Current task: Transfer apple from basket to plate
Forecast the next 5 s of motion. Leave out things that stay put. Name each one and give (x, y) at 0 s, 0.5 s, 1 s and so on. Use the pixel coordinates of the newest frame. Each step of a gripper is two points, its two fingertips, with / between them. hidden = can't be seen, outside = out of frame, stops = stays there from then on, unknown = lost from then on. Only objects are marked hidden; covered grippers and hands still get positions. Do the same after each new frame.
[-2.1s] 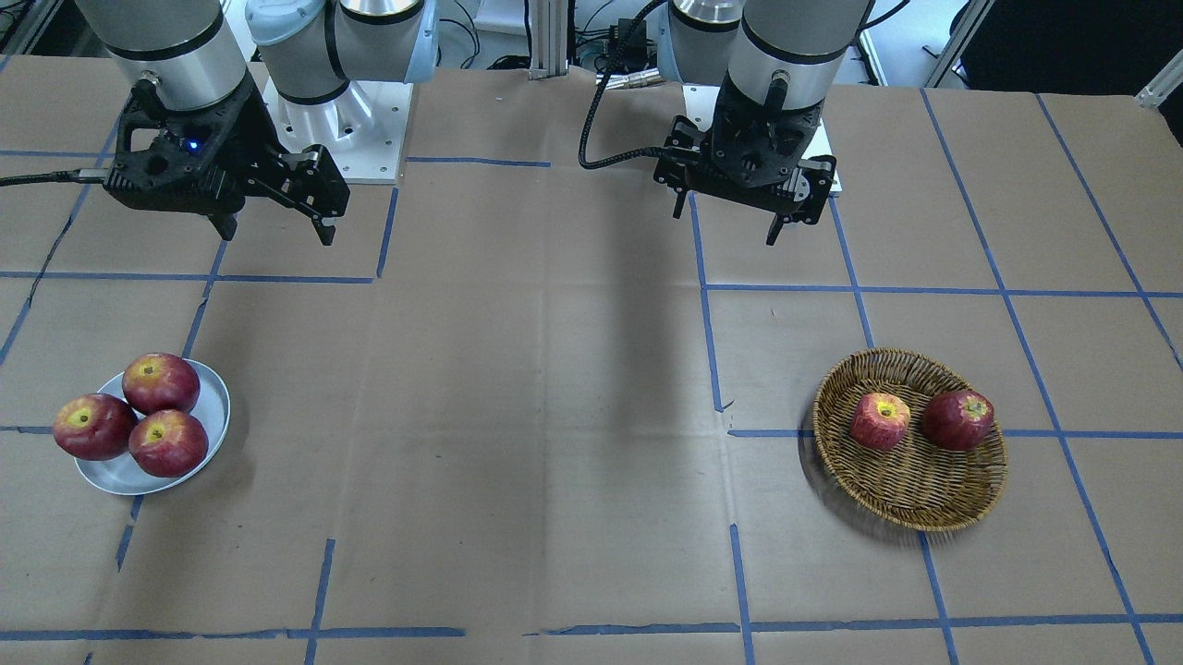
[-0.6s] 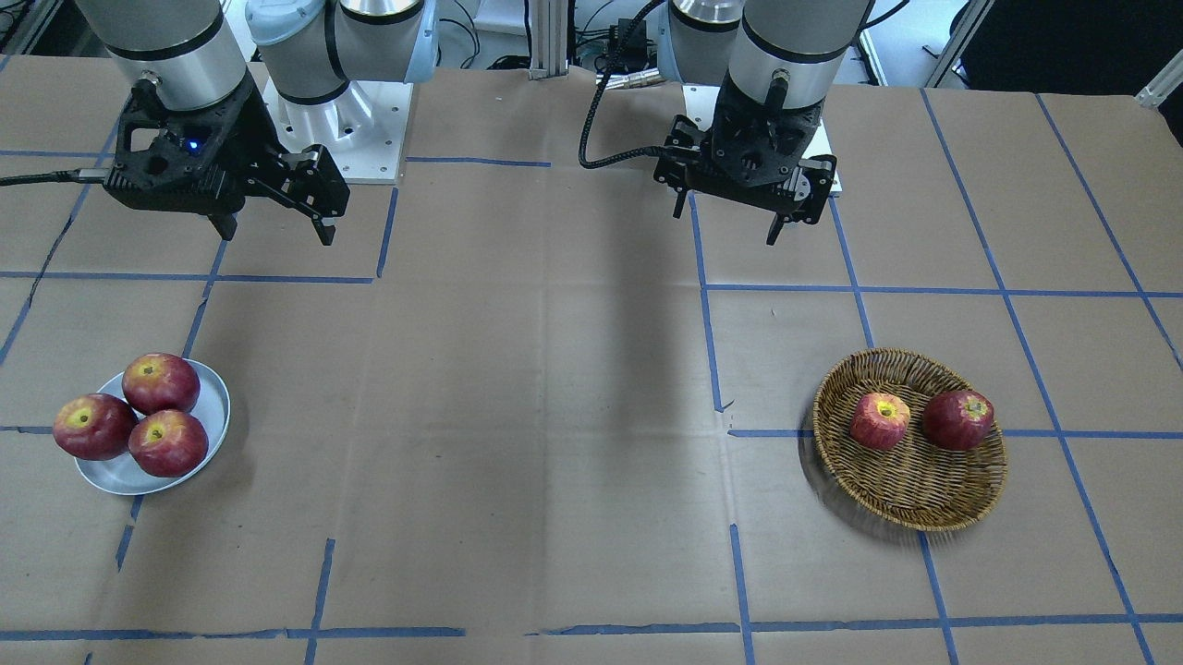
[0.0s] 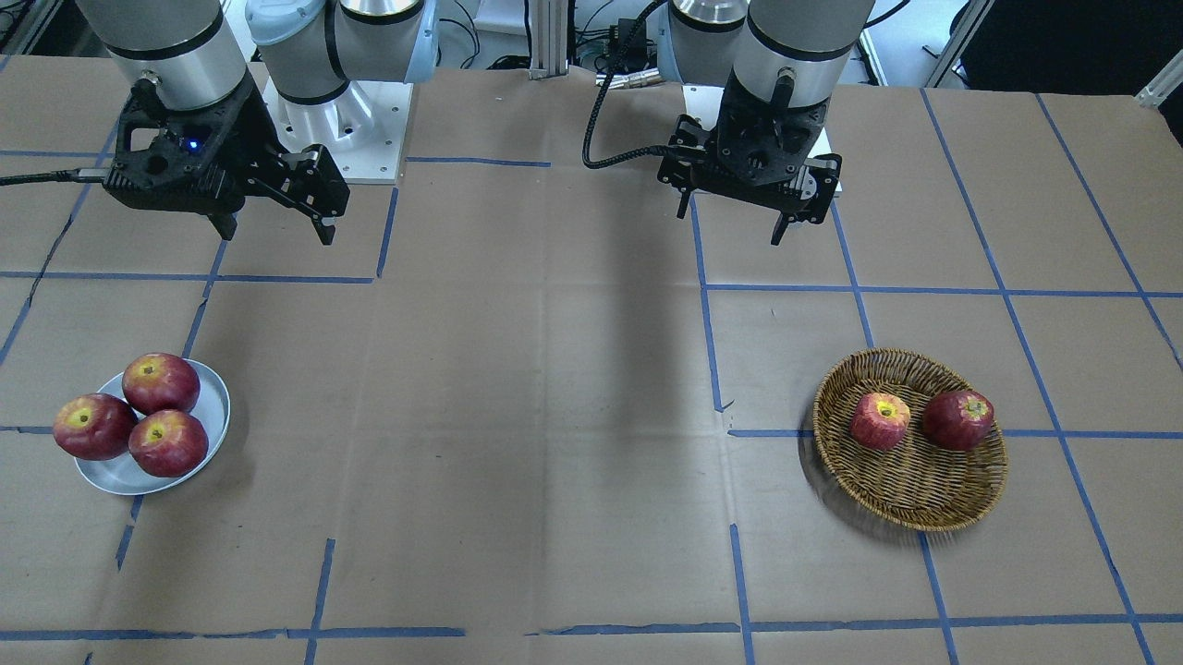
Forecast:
small red-yellow apple: (882, 421) (882, 421) (882, 421) (882, 421) (882, 421) (882, 421) (882, 421) (847, 413) (808, 405) (762, 398) (673, 406)
robot's left gripper: (773, 239)/(688, 215) (887, 264)/(798, 254) (943, 365)/(860, 350) (945, 419)/(873, 397) (927, 431)/(861, 410) (916, 440)/(853, 419) (902, 439)/(842, 419) (889, 435)/(848, 422) (888, 427)/(850, 418) (771, 400)/(729, 397) (641, 408)/(601, 409)

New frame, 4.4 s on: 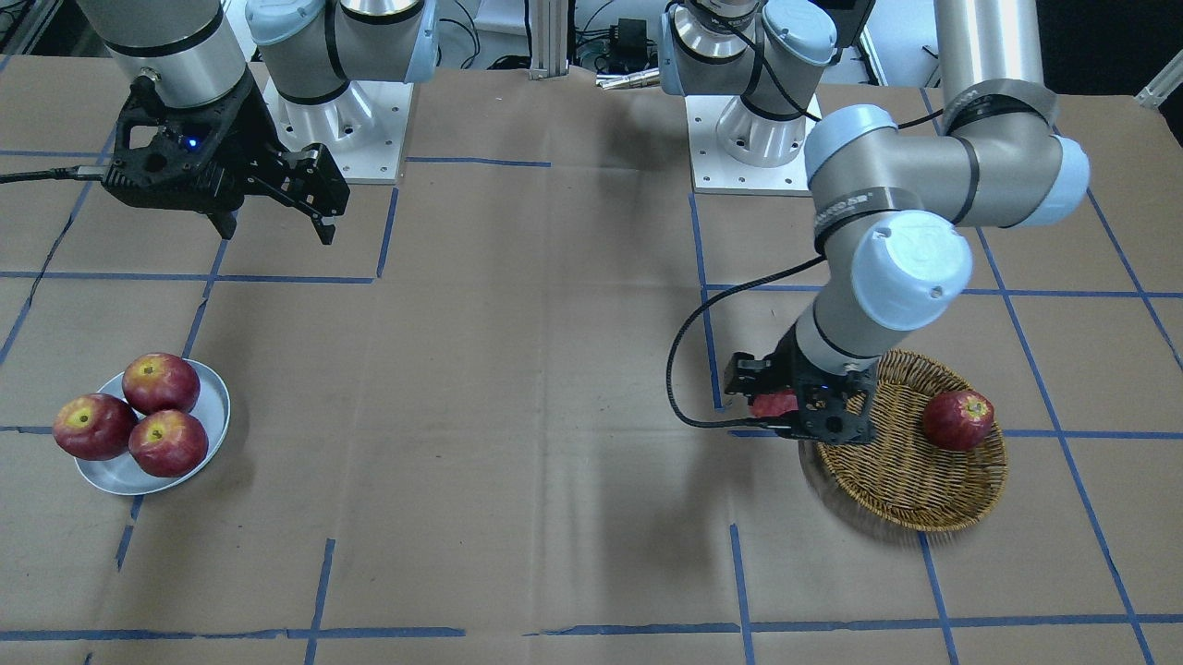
small red-yellow apple: (775, 397) (686, 405) (596, 413) (543, 413) (532, 408) stops
robot's left gripper: (791, 404)/(749, 399) (656, 403)/(615, 404) (590, 422)/(551, 423) (558, 415)/(517, 416) (555, 413)/(510, 413) (562, 410)/(497, 410) (570, 395)/(499, 394) (667, 342)/(587, 335) (804, 232)/(716, 216) (853, 209)/(765, 193) (856, 215)/(768, 200)
robot's right gripper: (327, 238)/(236, 232) (327, 237)/(236, 232) (327, 238)/(237, 233) (327, 237)/(237, 232) (327, 237)/(236, 232) (326, 237)/(236, 232) (326, 237)/(236, 232) (327, 237)/(236, 232) (326, 236)/(235, 230) (374, 269)/(285, 259) (522, 336)/(436, 325)

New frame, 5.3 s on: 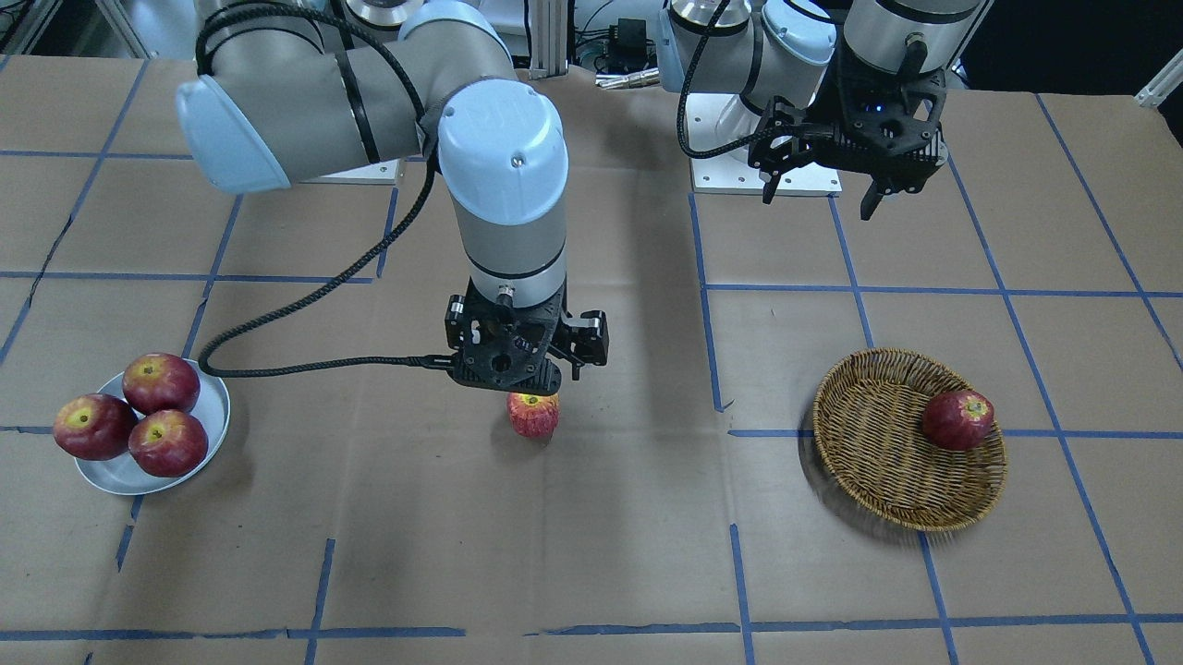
small red-yellow apple: (532, 408) (532, 408) (532, 408) (532, 408) (518, 407) (398, 393) (199, 369) (110, 385) (93, 411) (103, 401) (111, 398)
robot's left gripper: (858, 215)/(770, 200) (854, 212)/(767, 197) (852, 213)/(765, 198) (855, 193)/(768, 178) (855, 187)/(768, 172) (861, 186)/(773, 172) (872, 191)/(783, 180) (872, 166)/(784, 156) (915, 117)/(824, 116) (926, 90)/(835, 92) (919, 104)/(830, 105)
robot's right gripper: (569, 367)/(488, 357) (569, 395)/(496, 389) (562, 404)/(495, 398) (561, 409)/(498, 403) (547, 418)/(506, 414) (429, 392)/(382, 389) (212, 359)/(163, 363) (135, 386)/(86, 393) (128, 411)/(79, 418) (130, 399)/(83, 405) (140, 392)/(69, 401)

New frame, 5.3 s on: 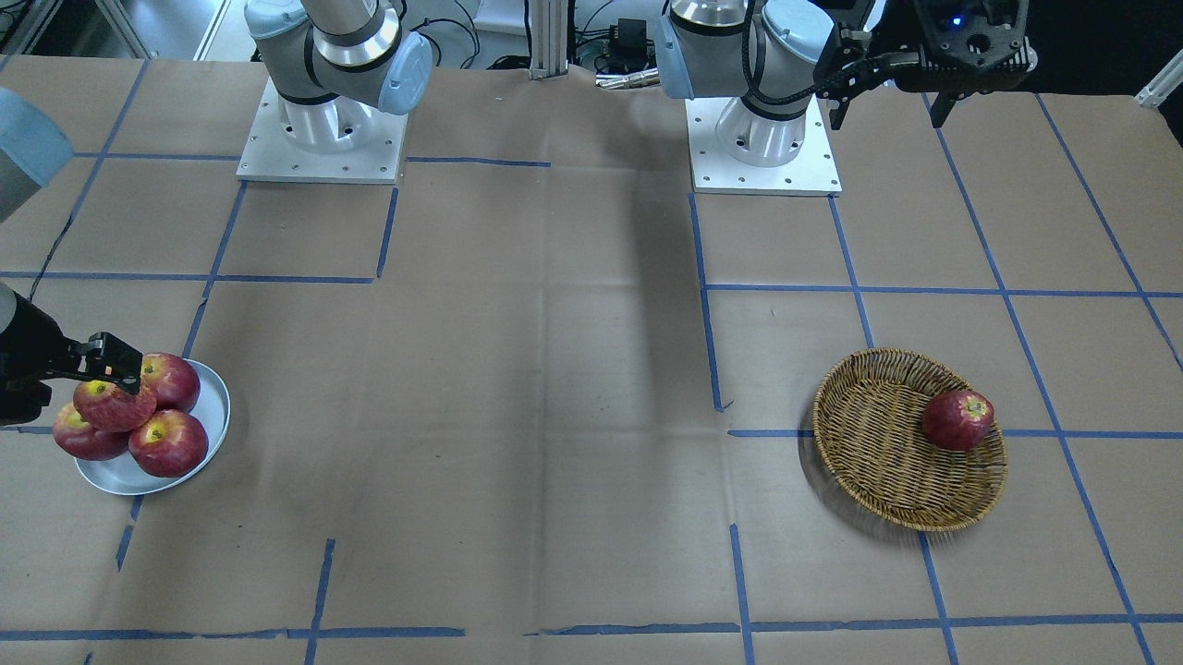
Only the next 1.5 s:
robot's left gripper: (929, 124)/(837, 125) (918, 147)/(827, 146) (915, 165)/(825, 163) (913, 168)/(823, 166)
robot's right gripper: (131, 385)/(48, 395) (135, 322)/(39, 330) (277, 234)/(183, 236) (332, 204)/(242, 206)

